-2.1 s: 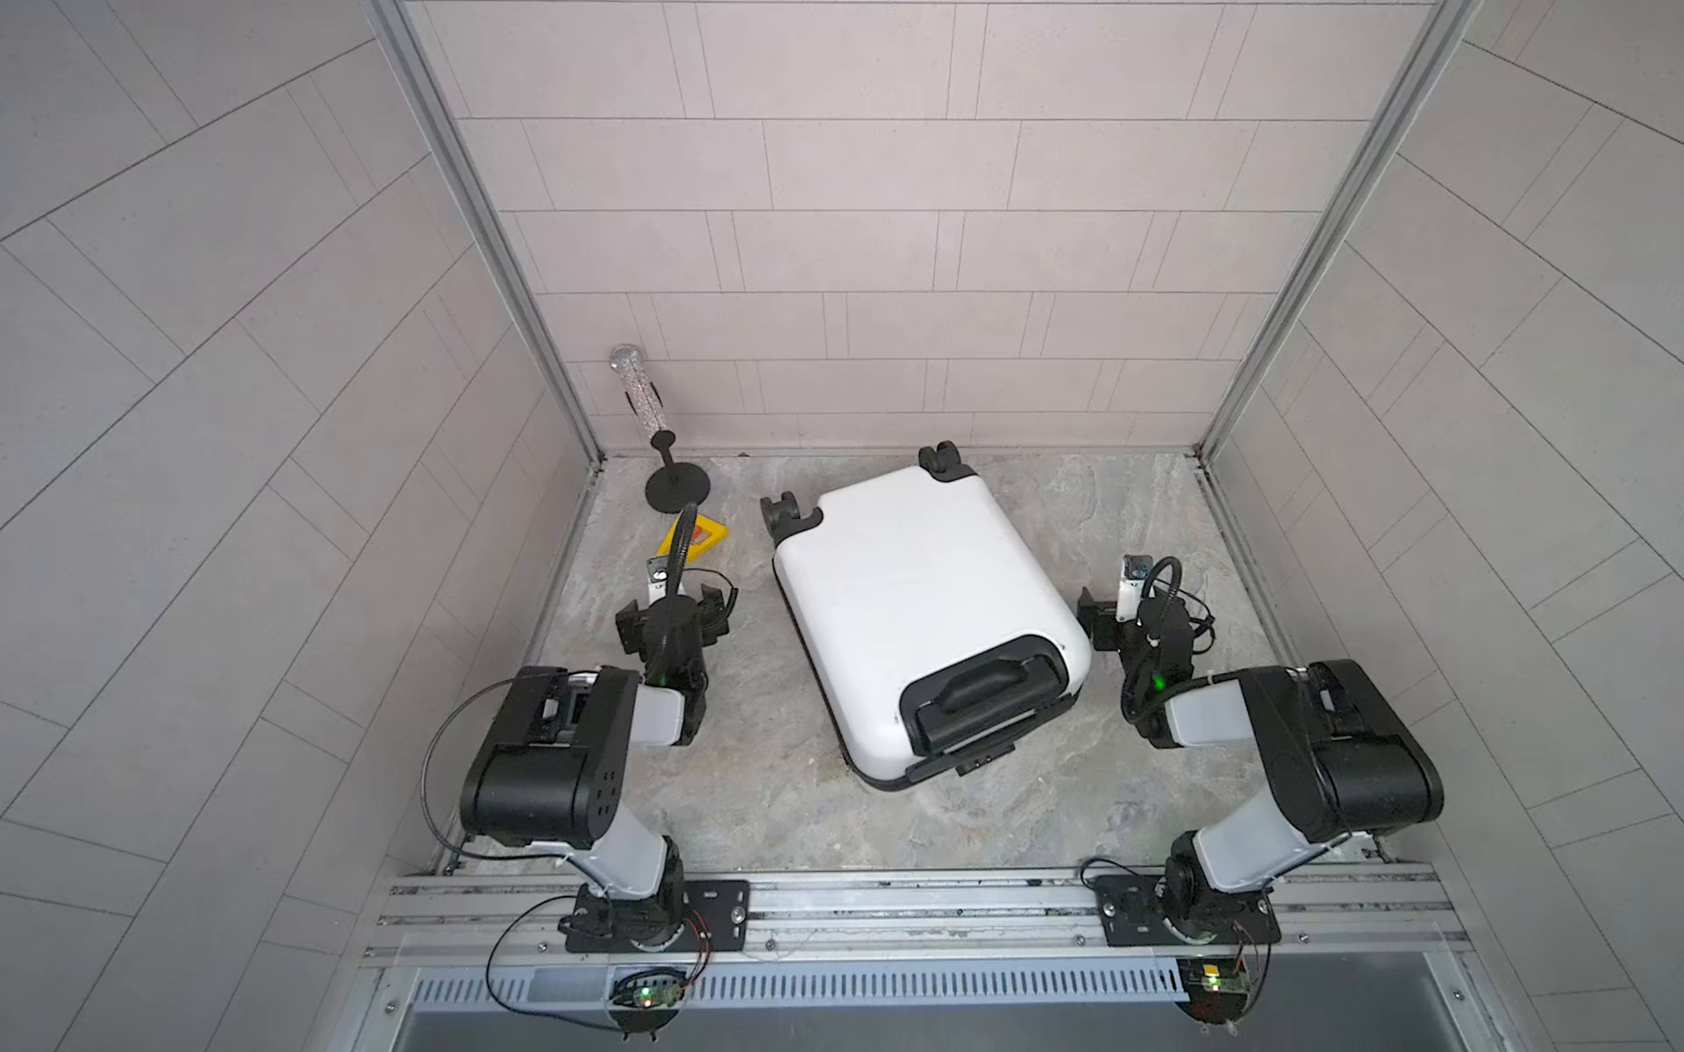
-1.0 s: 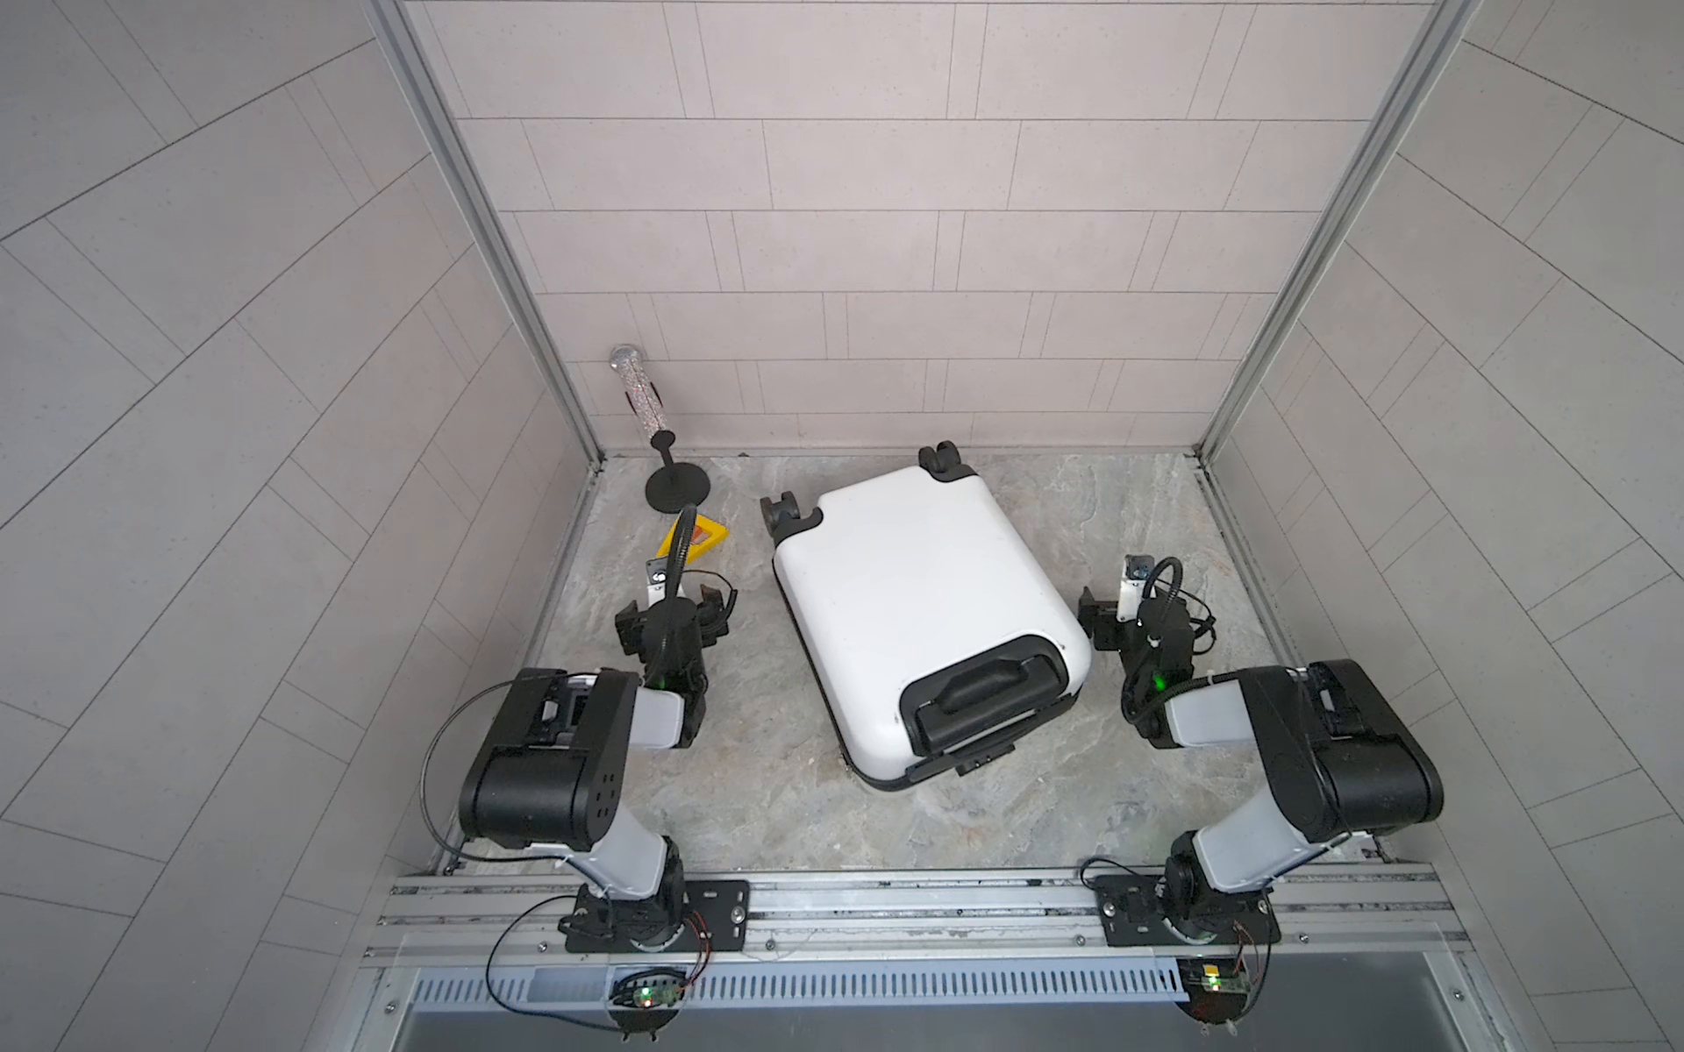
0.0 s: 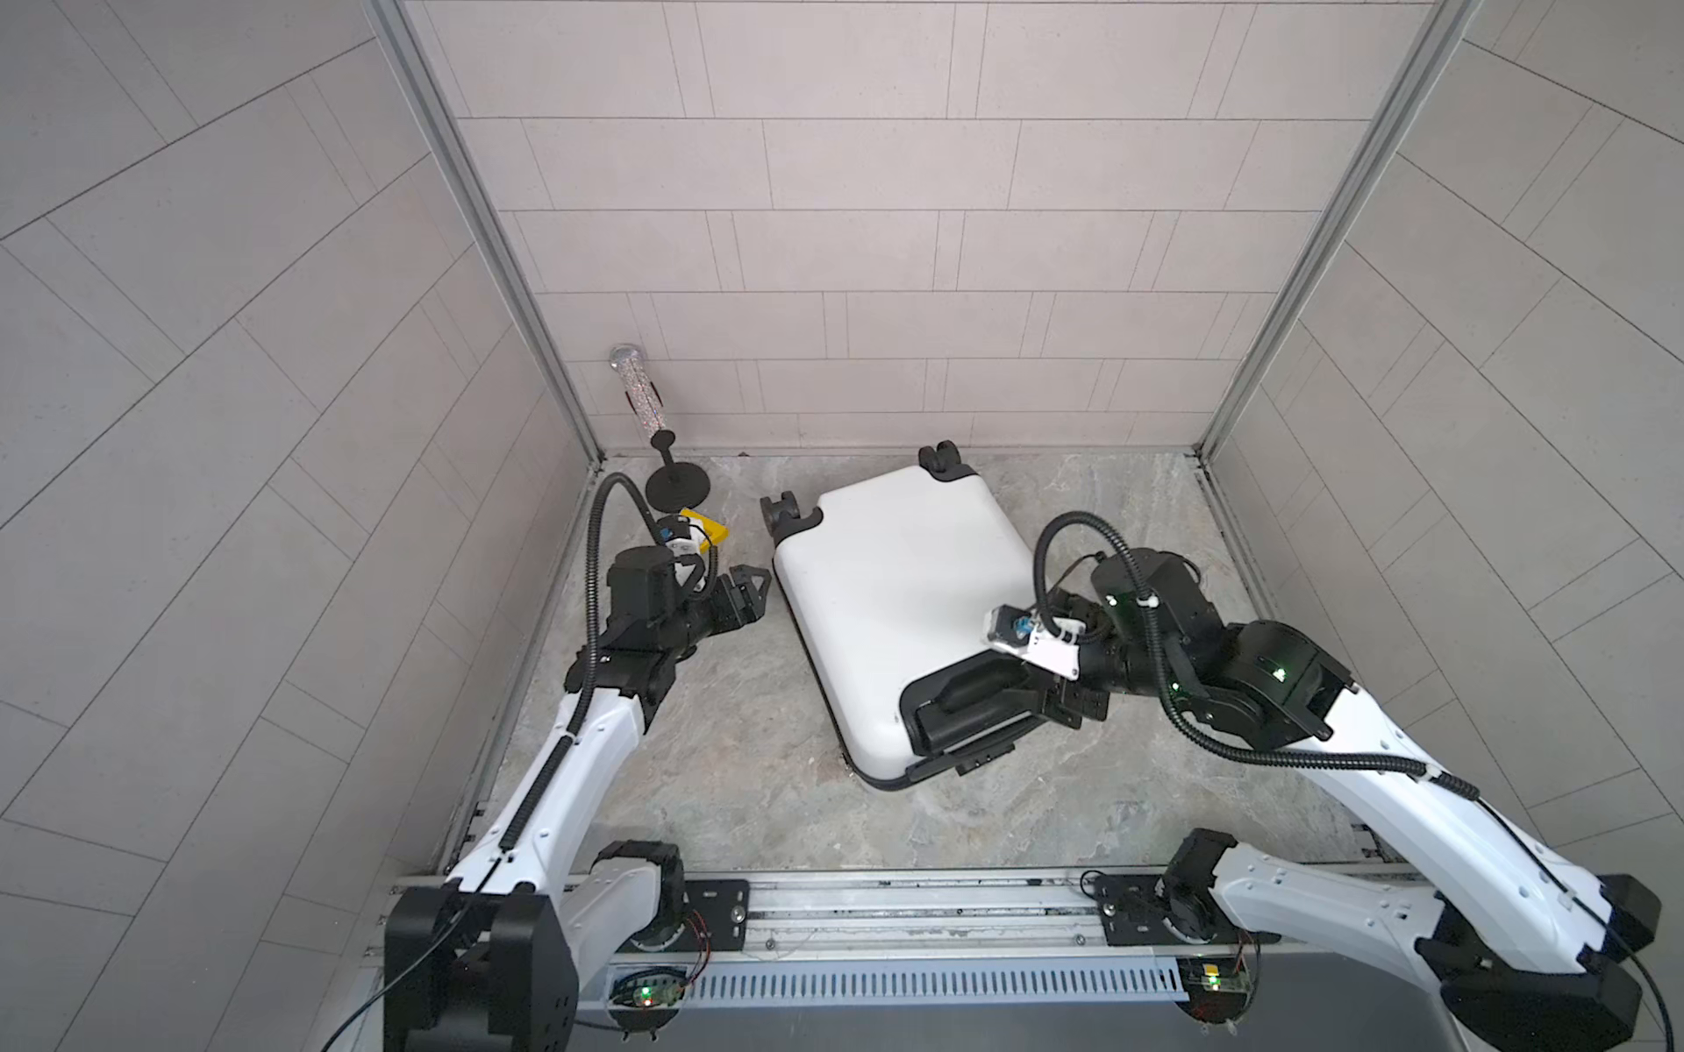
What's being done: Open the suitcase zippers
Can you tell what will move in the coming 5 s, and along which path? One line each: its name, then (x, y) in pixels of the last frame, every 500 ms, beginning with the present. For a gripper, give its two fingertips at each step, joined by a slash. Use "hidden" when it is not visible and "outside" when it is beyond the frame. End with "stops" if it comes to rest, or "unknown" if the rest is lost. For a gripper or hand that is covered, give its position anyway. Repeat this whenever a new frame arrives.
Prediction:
white hard-shell suitcase: (926, 621) (926, 621) (931, 612) (941, 591) (967, 582) (968, 581) (968, 581) (974, 583) (975, 585) (945, 580) (948, 574)
left gripper: (753, 586)/(774, 571) (757, 599)/(779, 583) (759, 598)/(783, 590) (763, 595)/(794, 606) (832, 671)/(846, 696) (851, 686)/(862, 707) (860, 691)/(869, 700) (866, 685)/(871, 690) (883, 685)/(889, 690) (936, 711)/(943, 721) (974, 732)/(993, 769)
right gripper: (1010, 676)/(1034, 713) (959, 723)/(972, 762) (961, 707)/(975, 744) (975, 665)/(984, 702) (986, 650)/(994, 685) (987, 650)/(995, 684) (988, 650)/(995, 684) (985, 643)/(986, 678) (955, 625)/(944, 658) (899, 607)/(881, 639) (898, 603)/(881, 636)

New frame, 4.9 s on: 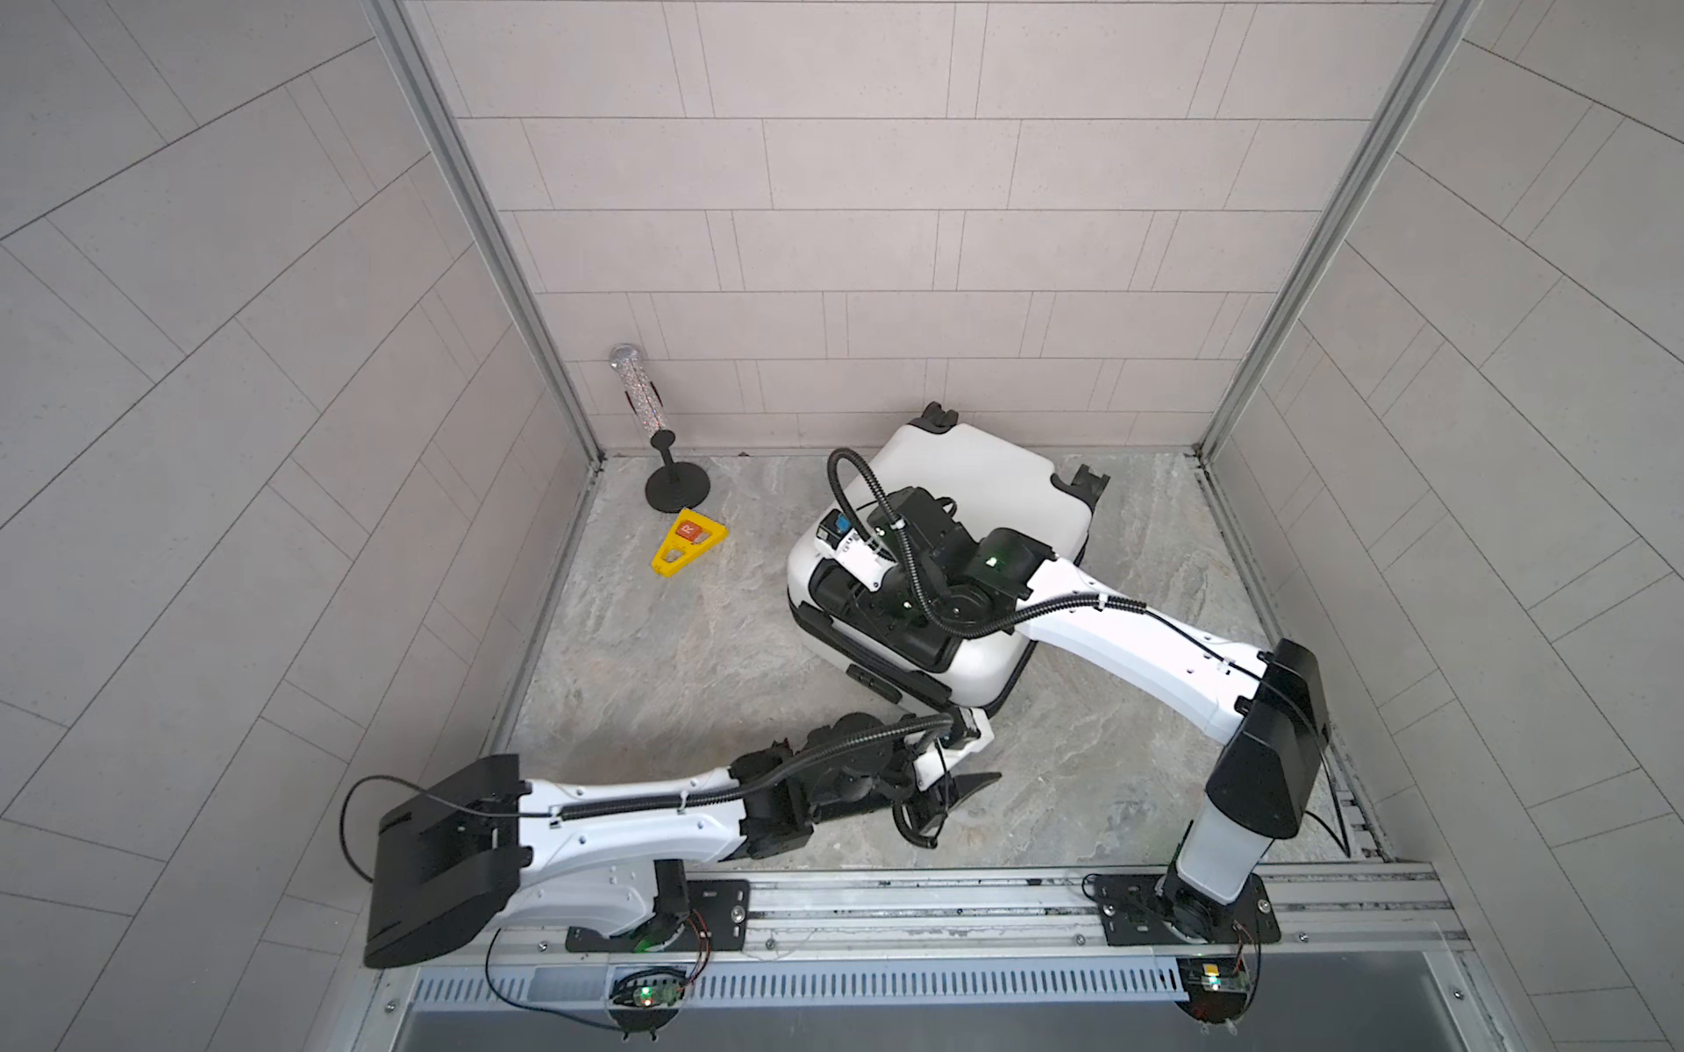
white hard-shell suitcase: (947, 573) (955, 576) (955, 576) (955, 576) (945, 576) (913, 589) (907, 583) stops
left gripper: (984, 736)/(1002, 773) (910, 705)/(931, 739) (906, 668)/(887, 704) (913, 660)/(897, 692) (910, 660)/(895, 692) (874, 673)/(863, 705) (874, 668)/(863, 700) (874, 668)/(864, 699) (876, 665)/(868, 697) (876, 665)/(868, 697) (887, 660)/(881, 692)
right gripper: (895, 605)/(876, 636) (921, 594)/(910, 631) (998, 622)/(1032, 674) (1055, 650)/(1079, 689) (1045, 684)/(1068, 718) (1021, 713)/(997, 739) (1003, 726)/(983, 747) (988, 726)/(978, 736) (992, 729)/(987, 736) (987, 723)/(981, 731) (1008, 710)/(1002, 718)

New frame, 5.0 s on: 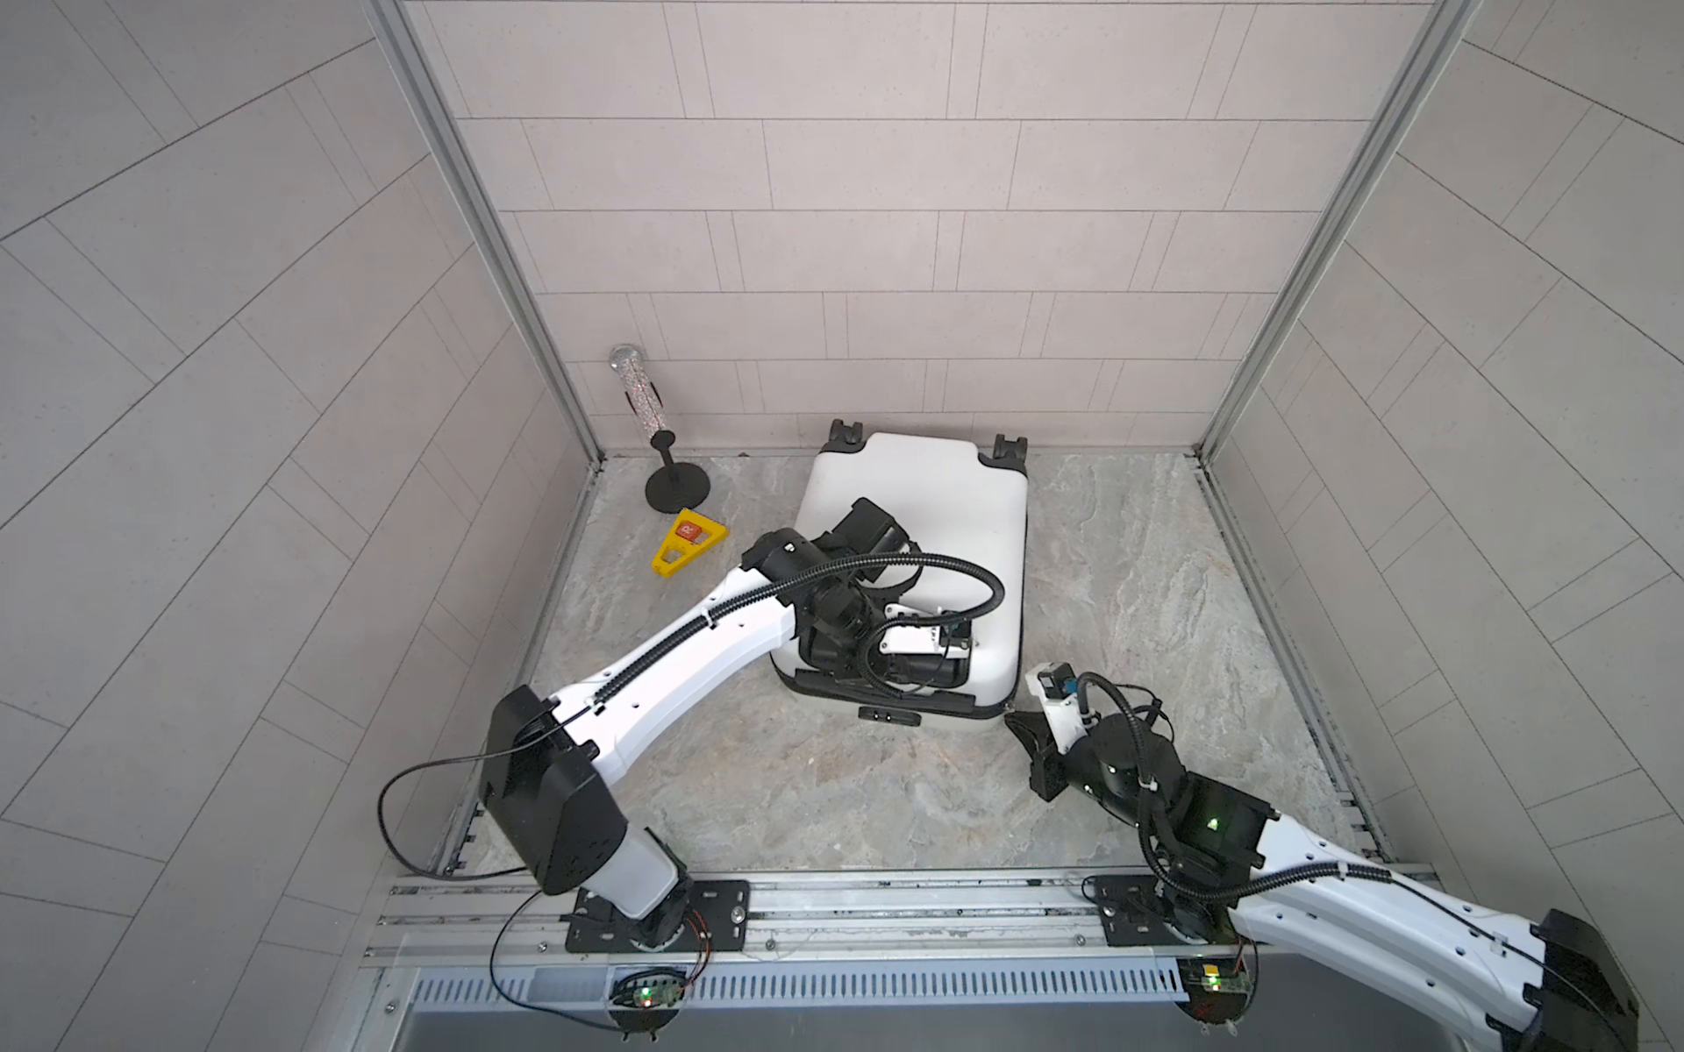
white hard-shell suitcase: (905, 576) (900, 594) (902, 631) (902, 631) (902, 631) (897, 626) (899, 591) stops
left gripper: (887, 660)/(881, 692) (876, 684)/(868, 715) (876, 726)/(863, 757) (863, 692)/(848, 727) (842, 686)/(826, 731) (826, 679)/(805, 723) (820, 626)/(796, 664) (839, 628)/(815, 662) (852, 635)/(829, 667) (845, 630)/(822, 662) (832, 622)/(808, 656)
right gripper: (1008, 710)/(1002, 718) (1026, 660)/(1021, 668) (1042, 576)/(1039, 584) (1042, 580)/(1039, 588) (1042, 581)/(1039, 589) (1037, 584)/(1034, 592) (1028, 621)/(1025, 629) (1038, 625)/(1035, 633) (1050, 624)/(1047, 632) (1042, 571)/(1043, 586) (1022, 472)/(1031, 501)

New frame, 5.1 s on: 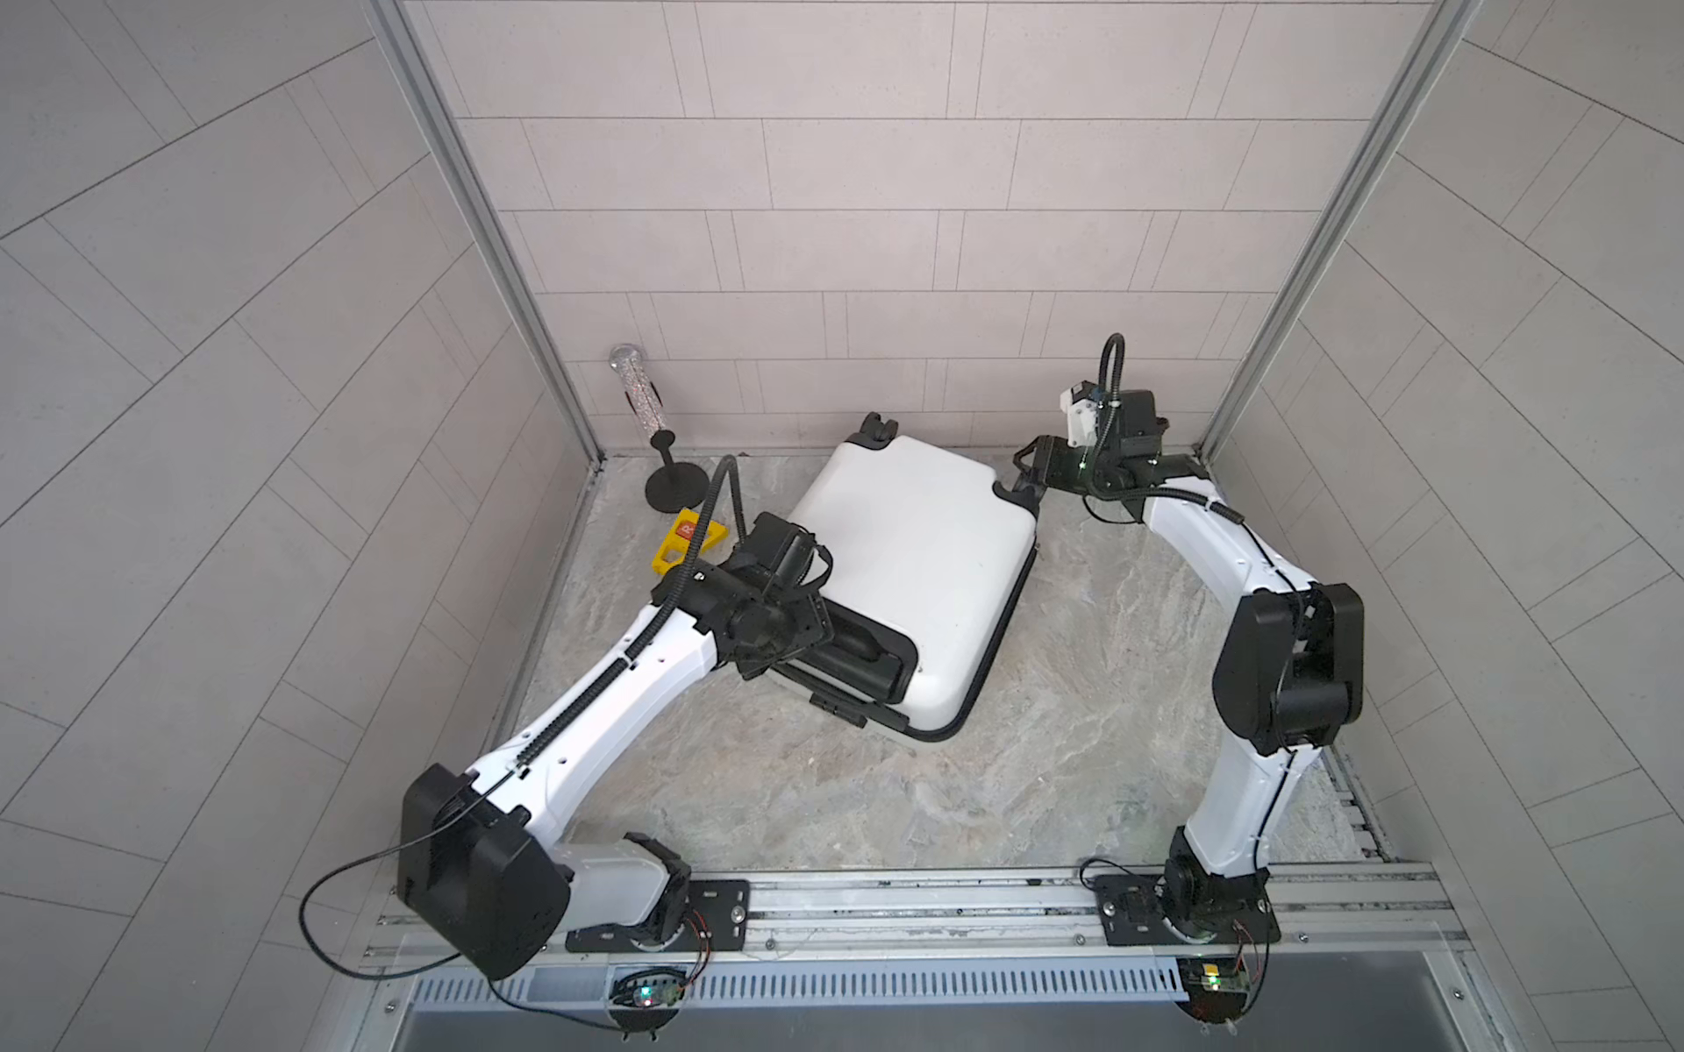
white hard-shell suitcase: (900, 584) (905, 580) (902, 557) (901, 556) (901, 568) (897, 594) (897, 594) (897, 594) (896, 594) (889, 589) (855, 584)
left gripper: (829, 621)/(805, 655) (817, 605)/(794, 638) (795, 559)/(775, 589) (782, 552)/(767, 585) (796, 542)/(782, 581) (868, 527)/(855, 578) (1049, 604)/(1033, 654) (1069, 621)/(1050, 660) (1068, 621)/(1050, 657) (1055, 608)/(1039, 644) (1015, 561)/(992, 595)
right gripper: (1018, 452)/(1029, 484) (1043, 493)/(1042, 517) (1045, 548)/(1042, 563) (1053, 462)/(1060, 485) (1042, 501)/(1056, 532) (1061, 568)/(1071, 597) (1148, 573)/(1156, 608) (1161, 605)/(1167, 642) (1140, 622)/(1148, 661) (1066, 642)/(1087, 689) (1016, 671)/(1048, 656)

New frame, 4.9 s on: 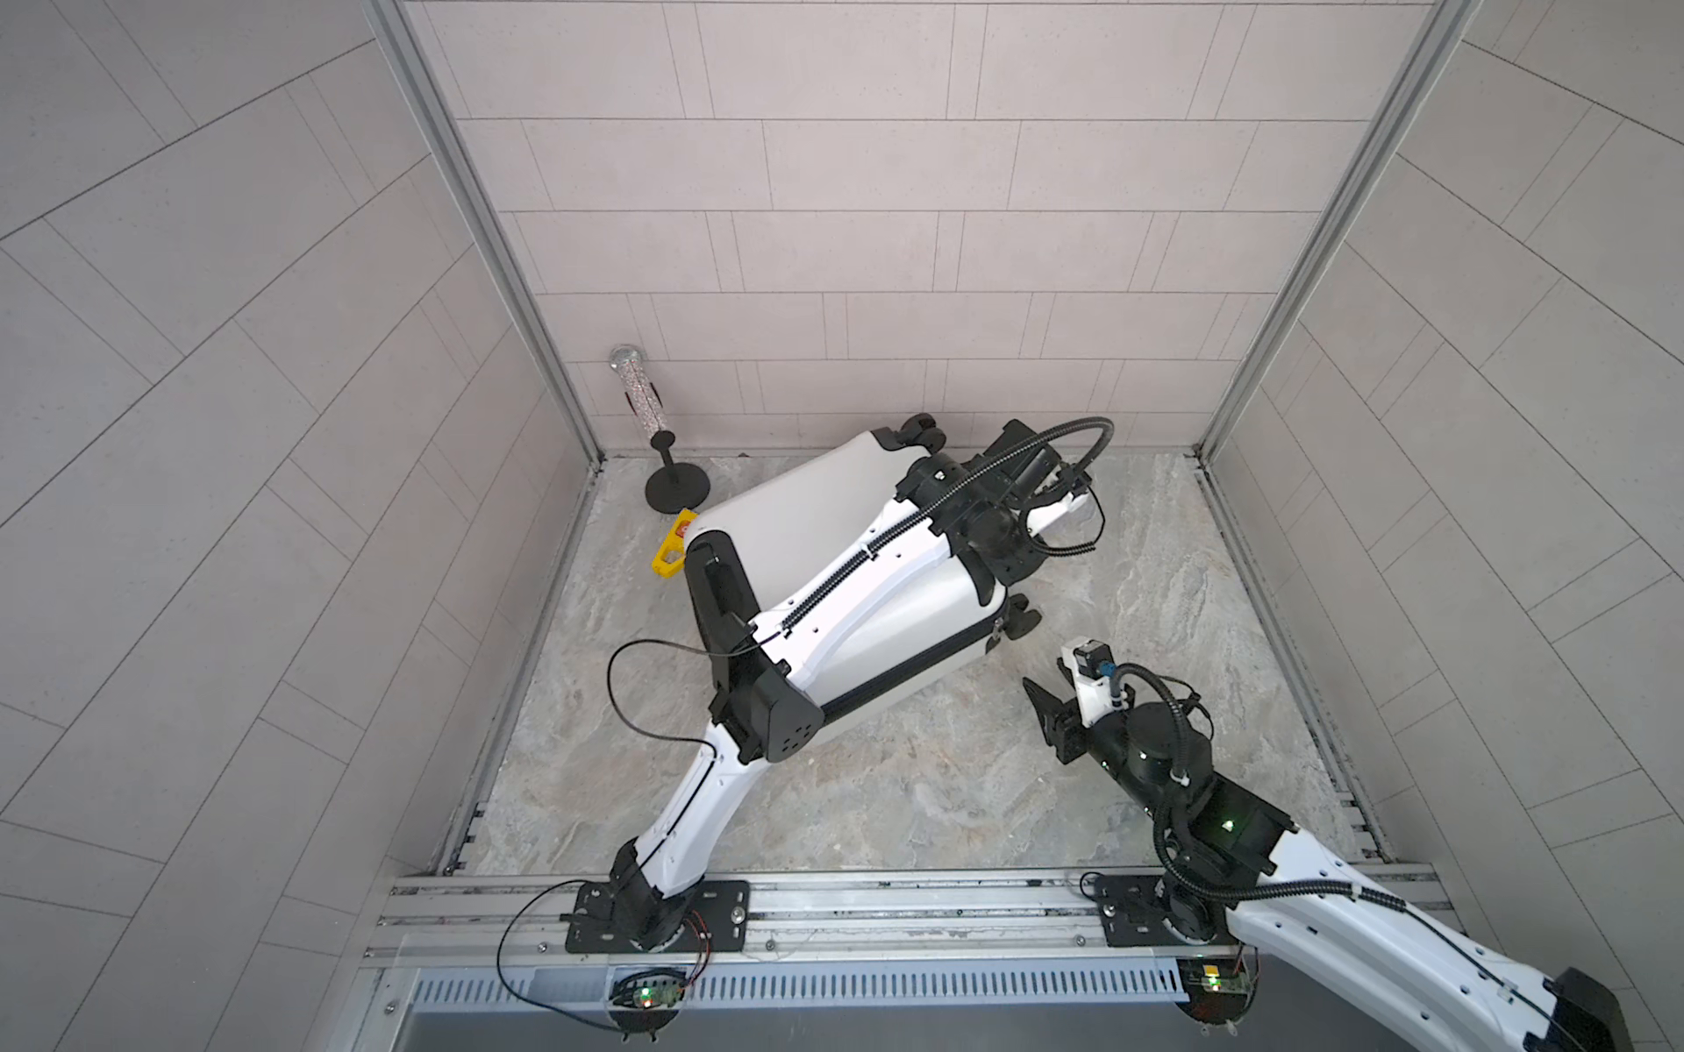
white hard-shell suitcase: (855, 584) (852, 584) (850, 584) (850, 584) (845, 586) (847, 607) (837, 631) stops
left gripper: (1016, 560)/(992, 594) (1013, 563)/(989, 597) (1008, 558)/(984, 592) (1008, 558)/(984, 592) (1003, 571)/(977, 606) (1002, 626)/(978, 657) (995, 679)/(968, 705) (984, 684)/(948, 715) (962, 644)/(902, 686) (914, 625)/(858, 674) (891, 632)/(837, 682)
right gripper: (1024, 676)/(1058, 660) (987, 650)/(1008, 639) (981, 634)/(992, 629) (997, 618)/(1008, 613) (1006, 604)/(1015, 599) (1017, 587)/(1023, 582) (1002, 542)/(1008, 537) (1035, 565)/(1047, 593) (1058, 630)/(1047, 689) (1006, 700)/(1003, 747) (979, 680)/(979, 713)

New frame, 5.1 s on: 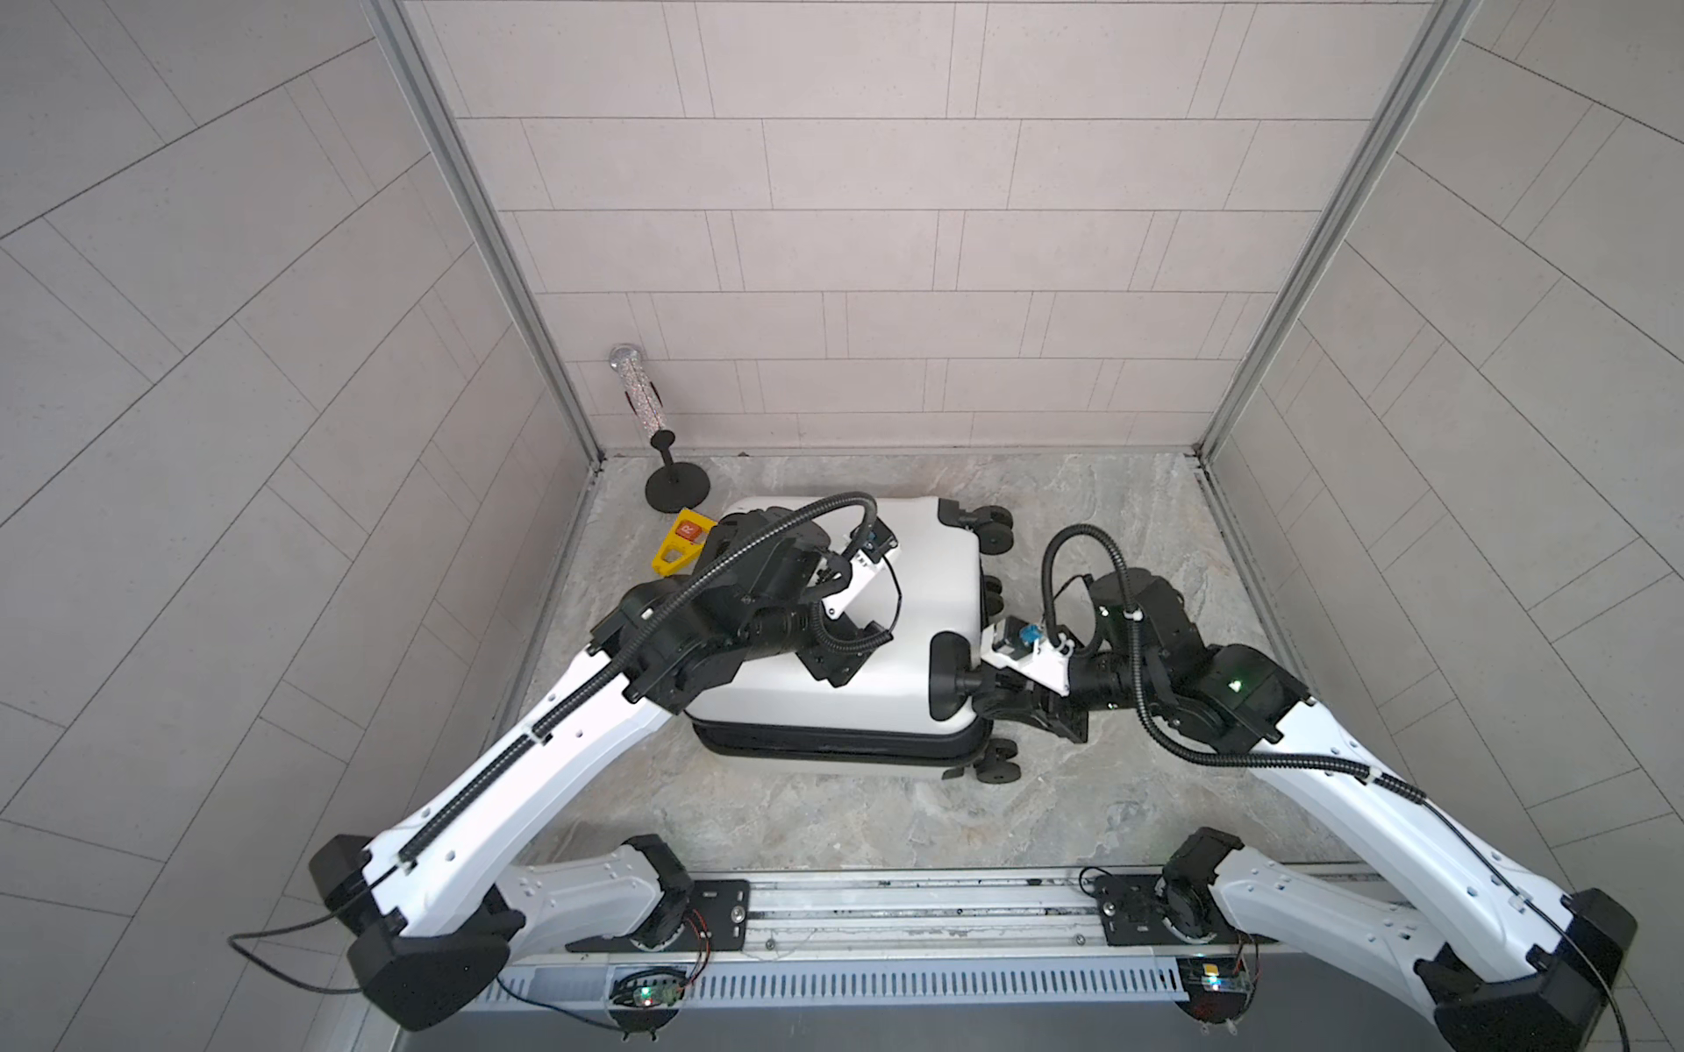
white hard-shell suitcase: (837, 631) (858, 576) (858, 573) (863, 563) (916, 565) (916, 602) (926, 613) stops
left gripper: (889, 634)/(834, 684) (832, 705)/(821, 755) (863, 705)/(839, 747) (871, 707)/(852, 747) (876, 765)/(855, 805) (913, 794)/(900, 834) (952, 797)/(945, 839) (889, 610)/(868, 663) (621, 597)/(710, 581) (631, 618)/(718, 605) (631, 608)/(717, 595)
right gripper: (976, 676)/(976, 707) (981, 505)/(981, 537) (979, 502)/(979, 534) (992, 473)/(992, 505) (1095, 394)/(1089, 421) (1076, 437)/(1074, 460) (1079, 458)/(1079, 481) (1118, 450)/(1121, 481) (1126, 589)/(1181, 602) (1105, 586)/(1181, 597) (1099, 585)/(1175, 594)

